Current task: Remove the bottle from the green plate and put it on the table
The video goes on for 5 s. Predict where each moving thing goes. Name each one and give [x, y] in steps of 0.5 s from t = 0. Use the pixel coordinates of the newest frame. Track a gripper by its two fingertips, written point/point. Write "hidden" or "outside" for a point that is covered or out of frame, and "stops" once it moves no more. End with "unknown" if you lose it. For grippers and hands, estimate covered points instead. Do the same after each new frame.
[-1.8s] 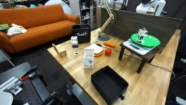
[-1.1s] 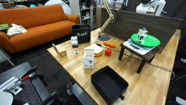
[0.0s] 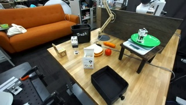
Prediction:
gripper: [91, 7]/outside [92, 8]/[74, 2] [112, 19]/[96, 13] [115, 19]/[99, 13] [124, 19]/[107, 15] [132, 22]/[116, 18] [132, 21]/[116, 18] [139, 22]/[123, 19] [144, 26]/[129, 22] [144, 25]/[129, 22] [145, 28]/[131, 24]

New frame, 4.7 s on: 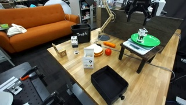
clear bottle with silver cap: [142, 36] [142, 36] [142, 36] [142, 36] [142, 36] [142, 36] [143, 36] [145, 36] [147, 32] [150, 27] [156, 21]
gripper: [143, 26]/[129, 22] [144, 33]/[132, 28] [142, 34]/[132, 29] [142, 34]/[132, 30] [140, 38]/[132, 33] [143, 37]/[136, 33] [150, 40]/[142, 36] [150, 37]/[146, 35] [154, 36]/[150, 34] [156, 25]/[151, 24] [163, 21]/[158, 20]

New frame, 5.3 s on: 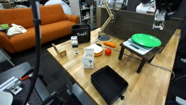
clear bottle with silver cap: [160, 20] [160, 17] [152, 18] [143, 19] [132, 20] [123, 21] [119, 25] [115, 30] [111, 33] [110, 34] [109, 36]
gripper: [167, 20]/[161, 19] [169, 17]/[164, 15] [164, 19]/[159, 17] [151, 20]/[147, 18] [129, 20]/[128, 18] [129, 20]/[128, 19] [123, 25]/[121, 23] [118, 31]/[117, 29] [115, 34]/[112, 32] [113, 35]/[111, 34] [113, 35]/[111, 34]

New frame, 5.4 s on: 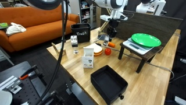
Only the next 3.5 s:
clear bottle with silver cap: [107, 41] [105, 43] [105, 44] [105, 44] [105, 45] [104, 46] stops
gripper: [110, 41]/[108, 40] [107, 44]/[106, 43] [108, 44]/[106, 43] [108, 45]/[106, 43] [108, 45]/[106, 43] [108, 45]/[106, 43] [110, 45]/[106, 42] [110, 44]/[106, 41]

